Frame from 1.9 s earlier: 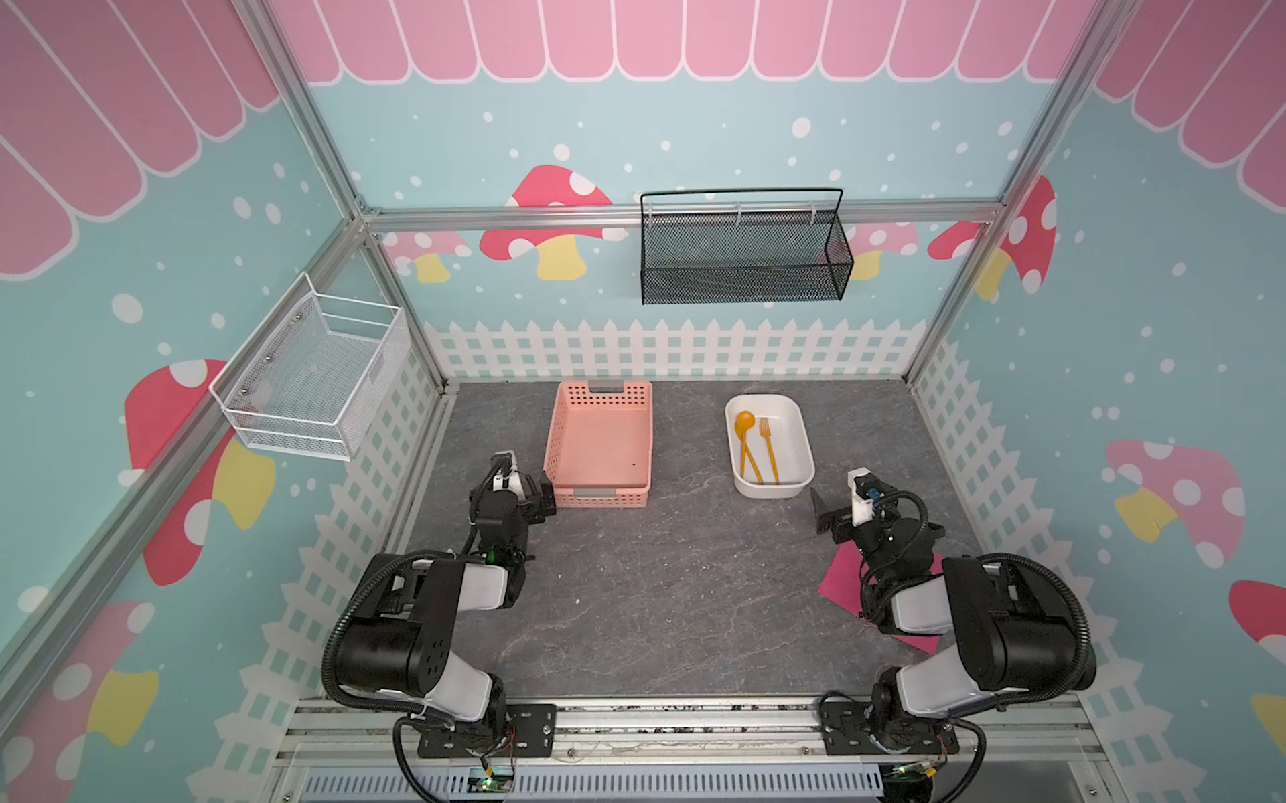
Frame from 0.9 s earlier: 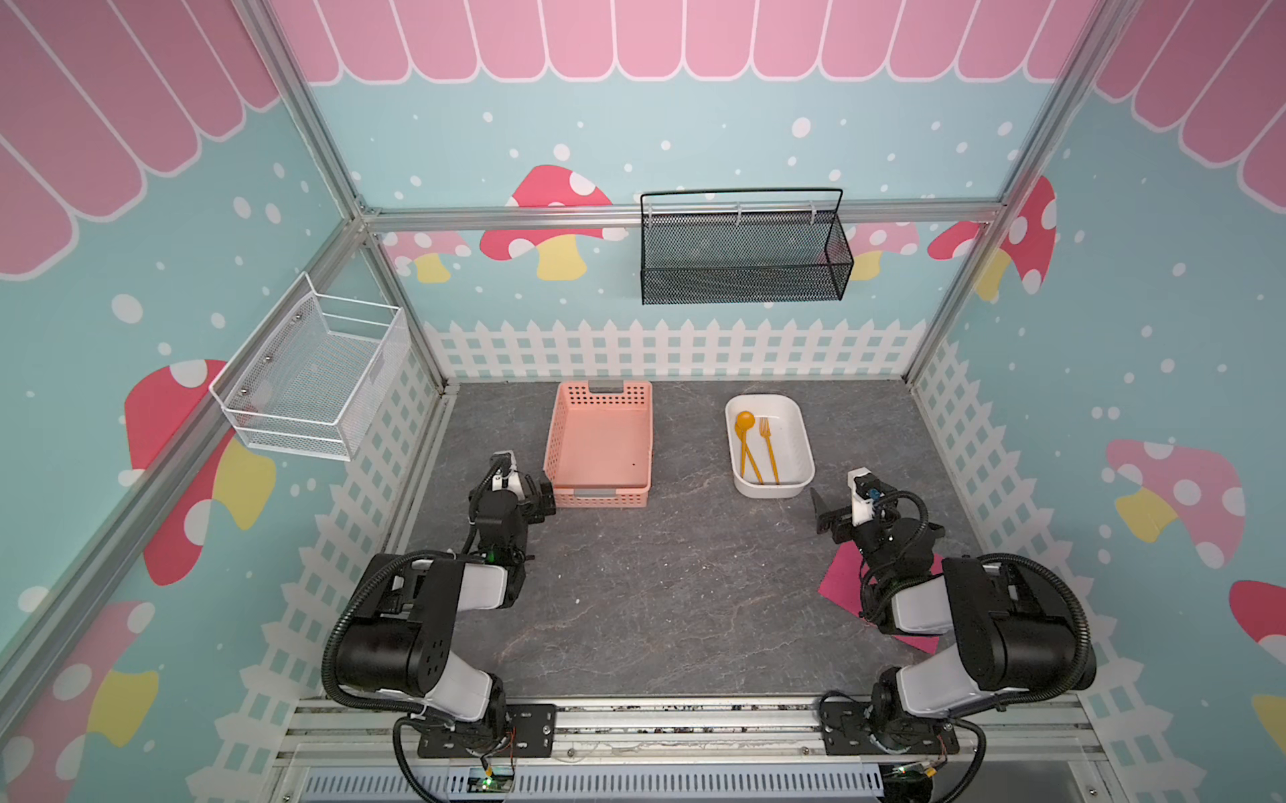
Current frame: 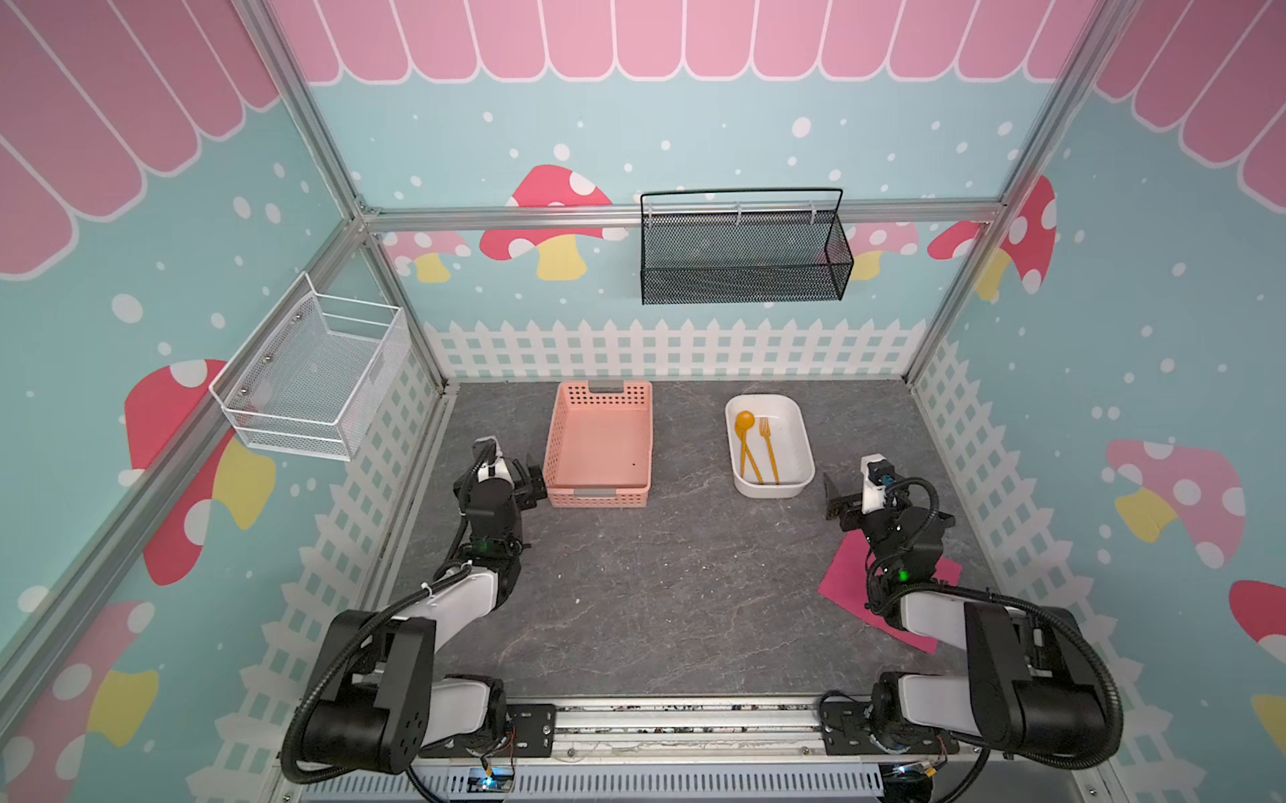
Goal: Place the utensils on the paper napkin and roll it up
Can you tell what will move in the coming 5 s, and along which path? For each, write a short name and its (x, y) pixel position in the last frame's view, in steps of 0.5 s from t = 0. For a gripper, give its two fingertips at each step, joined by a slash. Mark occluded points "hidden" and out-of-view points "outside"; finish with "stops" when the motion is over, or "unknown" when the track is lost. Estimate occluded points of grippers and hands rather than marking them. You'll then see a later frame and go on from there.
pink paper napkin: (892, 580) (892, 580) (892, 580) (892, 580) (892, 580) (869, 585) (830, 592) (778, 595) (733, 593) (712, 590) (705, 588)
robot's right gripper: (826, 474)/(874, 465) (832, 476)/(869, 480) (816, 522)/(838, 534) (817, 561)/(840, 580) (813, 572)/(836, 590) (781, 582)/(803, 597) (745, 588)/(766, 601) (691, 581)/(713, 591) (638, 581)/(656, 586) (621, 584)/(637, 587) (618, 564)/(635, 563)

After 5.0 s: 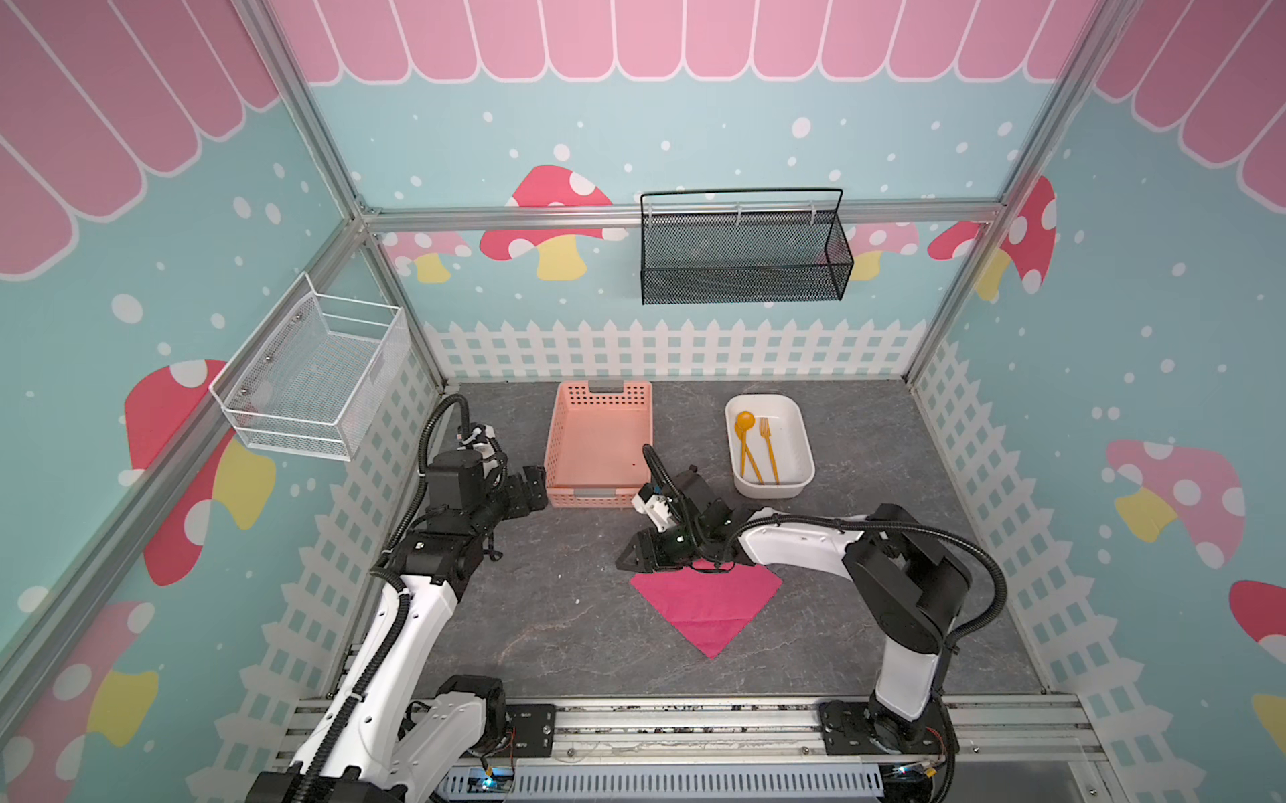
robot's right gripper: (618, 564)/(635, 563) (668, 572)/(688, 567) (682, 577)/(702, 573) (681, 568)/(701, 564) (673, 563)/(692, 559) (675, 517)/(696, 514) (721, 441)/(743, 440) (744, 436)/(759, 437) stops

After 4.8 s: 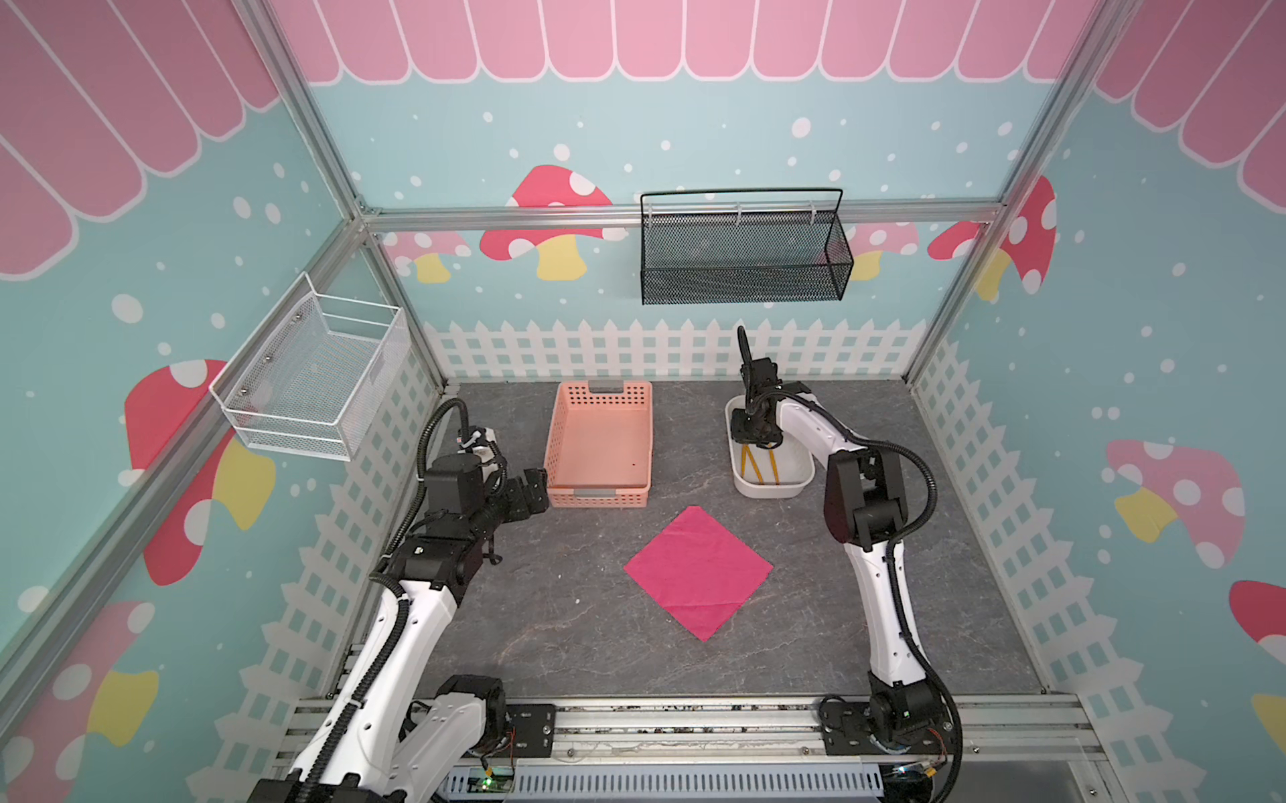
orange plastic spoon: (743, 442) (745, 442) (748, 442) (750, 434) (754, 433) (756, 468) (714, 518) (692, 545) (686, 552) stops
robot's right gripper: (742, 436)/(750, 436) (746, 436)/(751, 436) (747, 435)/(750, 435) (748, 424)/(751, 424) (751, 422)/(754, 423) (751, 457)/(754, 458) (712, 513)/(715, 513) (688, 539)/(691, 539) (679, 546)/(682, 547) stops

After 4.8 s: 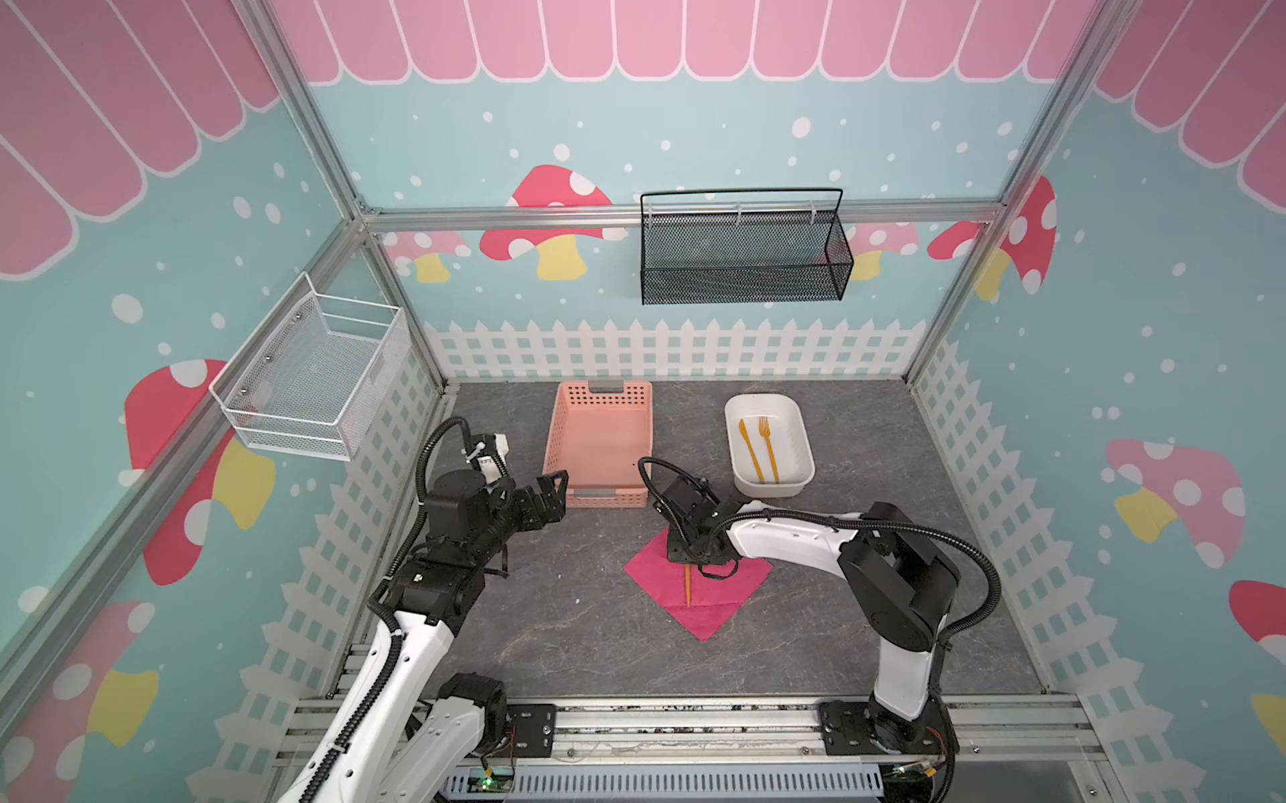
robot's right gripper: (685, 548)/(688, 549) (684, 548)/(688, 548) (681, 548)/(686, 548) (682, 544)/(695, 545) (688, 514)/(702, 515) (733, 471)/(746, 472) (760, 439)/(772, 440) stops

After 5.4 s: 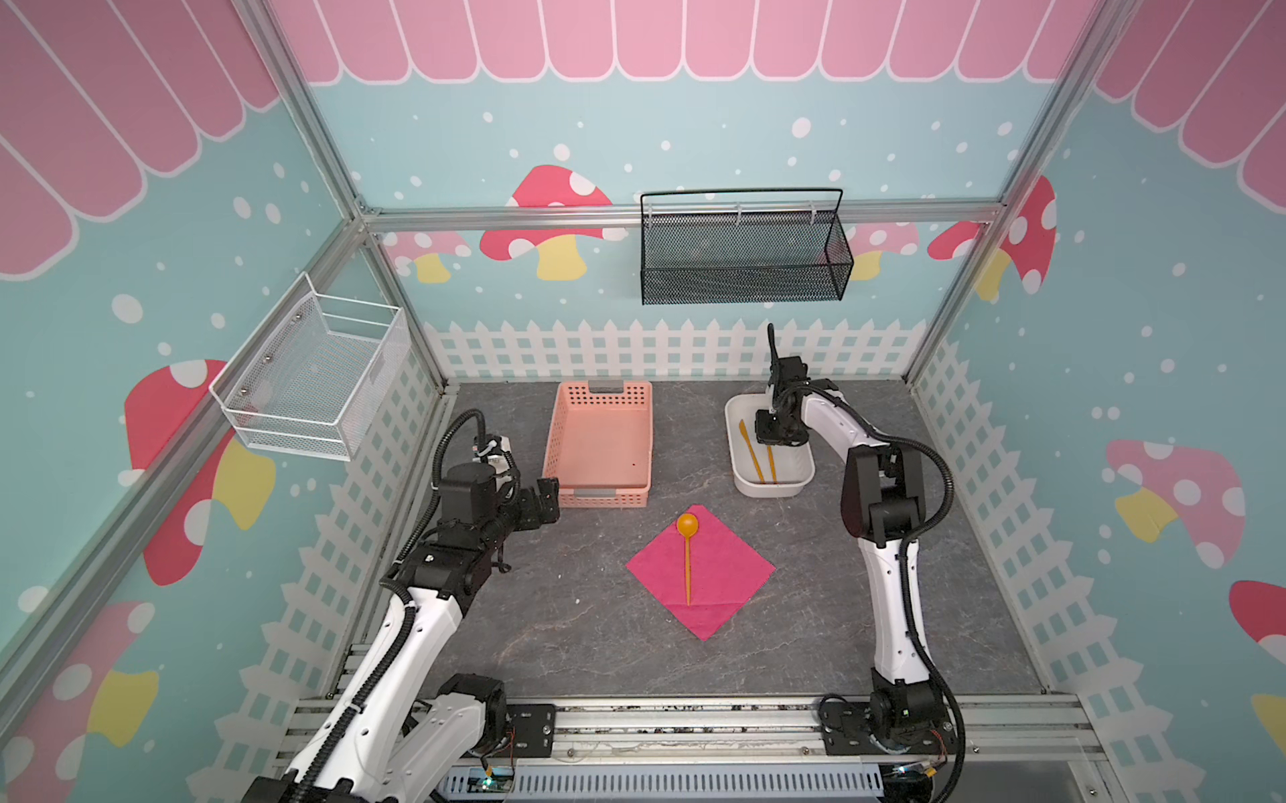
orange plastic fork: (770, 450) (770, 446) (772, 443) (776, 438) (782, 450) (790, 478) (775, 499) (753, 517) (731, 535) (724, 540) (719, 546)
robot's right gripper: (766, 438)/(770, 439) (767, 430)/(770, 430) (769, 429)/(771, 429) (772, 422)/(775, 422) (777, 429)/(780, 430) (786, 458)/(790, 458) (771, 487)/(774, 487) (741, 500)/(745, 500) (723, 514)/(726, 514) (716, 523)/(720, 523) (707, 524)/(711, 524)

